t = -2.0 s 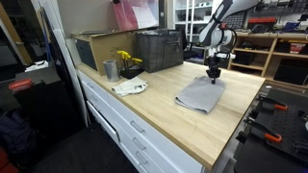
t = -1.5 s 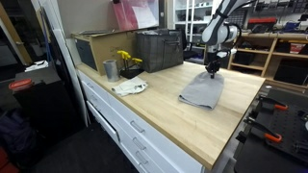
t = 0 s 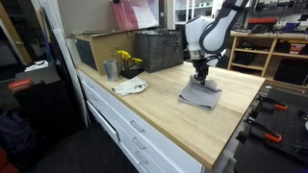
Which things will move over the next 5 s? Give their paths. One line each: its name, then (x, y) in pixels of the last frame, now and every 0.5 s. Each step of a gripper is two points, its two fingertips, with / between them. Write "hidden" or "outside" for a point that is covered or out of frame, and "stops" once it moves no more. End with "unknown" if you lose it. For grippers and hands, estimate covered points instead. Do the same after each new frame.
gripper: (203, 84)/(203, 84) (204, 87)/(203, 88) (204, 93)/(204, 93) (204, 90)/(201, 97) (202, 79)/(195, 85) (201, 83)/(193, 85) (198, 90)/(190, 91) (199, 95)/(192, 96) (194, 93)/(187, 94) (191, 92)/(186, 93) (187, 91)/(181, 90)

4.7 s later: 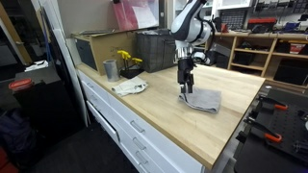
grey towel: (200, 99) (200, 99) (200, 99) (200, 99) (200, 99) (200, 99) (200, 99) (199, 98) (199, 97) (197, 98) (193, 97)
gripper: (190, 93)/(184, 93) (188, 82)/(182, 82) (207, 72)/(200, 74) (218, 79)/(211, 80) (224, 85)/(220, 85) (222, 93)/(219, 92) (218, 94)/(216, 94) (219, 93)/(218, 93) (215, 87)/(214, 87) (206, 85)/(206, 84) (196, 83)/(195, 82)

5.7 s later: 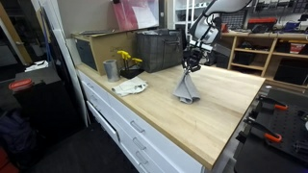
gripper: (185, 75)/(185, 75) (184, 80)/(177, 77) (186, 73)/(174, 68) (202, 71)/(188, 68) (207, 81)/(195, 80) (202, 84)/(190, 84) (198, 88)/(187, 89) (198, 92)/(188, 93) (194, 93)/(191, 93) (192, 91)/(192, 91) (190, 89)/(189, 90)

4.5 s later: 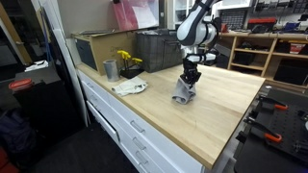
grey towel: (184, 91) (183, 91) (181, 91) (179, 90) (176, 90) (175, 89) (175, 90) (175, 90) (174, 90) stops
gripper: (192, 90)/(192, 90) (190, 89)/(189, 90) (183, 88)/(182, 89) (176, 90)/(176, 90) (173, 92)/(169, 92) (176, 89)/(166, 91) (181, 86)/(168, 89) (175, 91)/(162, 92) (171, 92)/(157, 92) (165, 89)/(152, 88) (164, 93)/(151, 92)

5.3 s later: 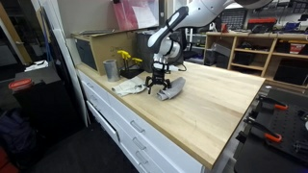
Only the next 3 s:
gripper: (163, 96)/(150, 95) (154, 91)/(142, 89) (154, 75)/(143, 74) (183, 64)/(173, 66) (204, 52)/(194, 55) (213, 41)/(203, 44) (215, 28)/(207, 31)

